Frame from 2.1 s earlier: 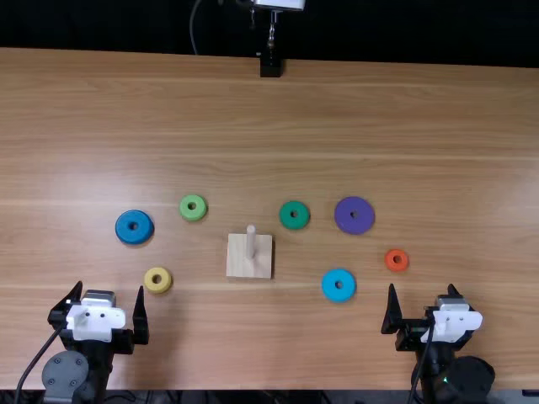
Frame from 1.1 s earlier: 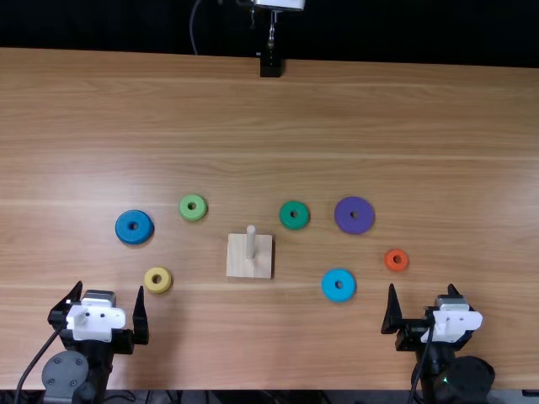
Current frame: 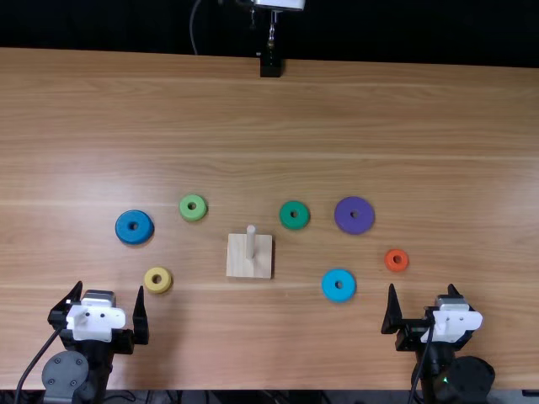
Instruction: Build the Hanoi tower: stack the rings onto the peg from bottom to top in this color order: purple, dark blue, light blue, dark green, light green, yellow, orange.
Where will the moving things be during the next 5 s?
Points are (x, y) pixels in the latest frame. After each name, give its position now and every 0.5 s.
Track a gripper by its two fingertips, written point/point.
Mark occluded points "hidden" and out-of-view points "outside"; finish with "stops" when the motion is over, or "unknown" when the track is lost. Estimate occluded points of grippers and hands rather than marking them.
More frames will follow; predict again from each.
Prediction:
robot's right gripper: (392, 281)/(448, 279) (405, 271)/(467, 269) (397, 238)/(460, 229) (366, 202)/(422, 190) (341, 201)/(392, 193) (330, 206)/(377, 198) (328, 206)/(375, 198) (326, 209)/(371, 202) (328, 213)/(373, 206) (332, 212)/(369, 207) (330, 208)/(367, 202)

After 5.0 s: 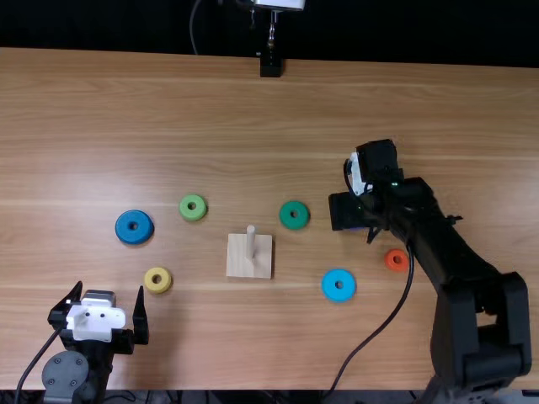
purple ring: (355, 211) (331, 212) (297, 213) (278, 208) (266, 212) (255, 220) (254, 220) (253, 220) (250, 224) stops
robot's right gripper: (330, 208)/(367, 202) (312, 223)/(352, 209) (268, 229)/(307, 206) (258, 218)/(298, 192) (245, 229)/(284, 200) (234, 239)/(272, 207) (233, 237)/(272, 206) (232, 238)/(271, 207) (228, 241)/(265, 211) (226, 243)/(264, 212) (228, 246)/(265, 216)

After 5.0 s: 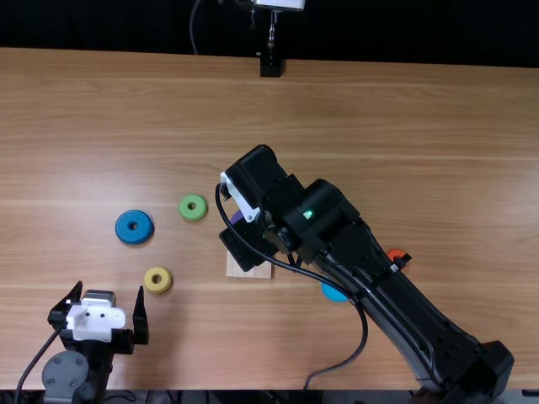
purple ring: (250, 227) (249, 230) (248, 257) stops
robot's right gripper: (228, 246)/(265, 216) (227, 247)/(263, 217) (226, 247)/(266, 215) (215, 235)/(258, 201) (284, 185)/(339, 161) (372, 156)/(434, 151) (398, 224)/(457, 225) (404, 261)/(461, 265) (401, 270)/(458, 274) (399, 274)/(455, 277) (398, 277)/(454, 280)

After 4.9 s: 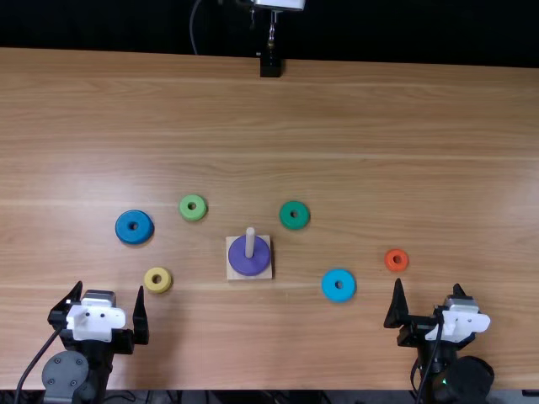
robot's left gripper: (84, 288)/(141, 292) (84, 288)/(141, 292) (84, 288)/(141, 292) (84, 287)/(141, 292) (88, 276)/(146, 282) (75, 252)/(138, 258) (79, 233)/(140, 240) (74, 237)/(133, 239) (88, 234)/(141, 238) (95, 222)/(146, 226) (102, 226)/(151, 231)

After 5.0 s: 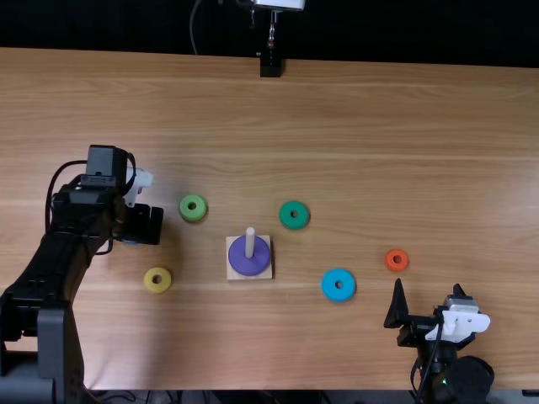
dark blue ring: (134, 227) (134, 227) (134, 227) (134, 227) (134, 227) (134, 227) (135, 228) (147, 233) (171, 232) (201, 226) (230, 220)
robot's left gripper: (102, 226)/(151, 231) (105, 215)/(154, 220) (106, 216)/(154, 221) (106, 220)/(155, 225) (107, 229)/(155, 234) (113, 231)/(149, 234) (110, 231)/(146, 235) (121, 247)/(160, 257) (162, 247)/(202, 261) (180, 235)/(220, 255) (204, 218)/(242, 238)

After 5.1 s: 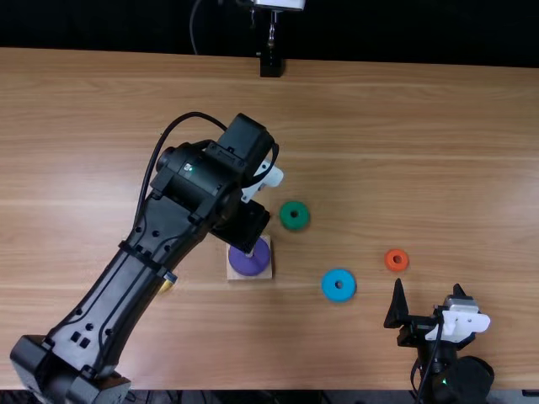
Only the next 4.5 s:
dark blue ring: (238, 218) (248, 222) (251, 226) (251, 239) (249, 252) stops
robot's left gripper: (208, 216)/(246, 237) (218, 220)/(256, 241) (223, 223)/(261, 245) (228, 227)/(265, 248) (224, 227)/(267, 251) (199, 200)/(251, 221) (106, 164)/(170, 168) (78, 185)/(142, 184) (68, 247)/(128, 242) (75, 275)/(131, 270)

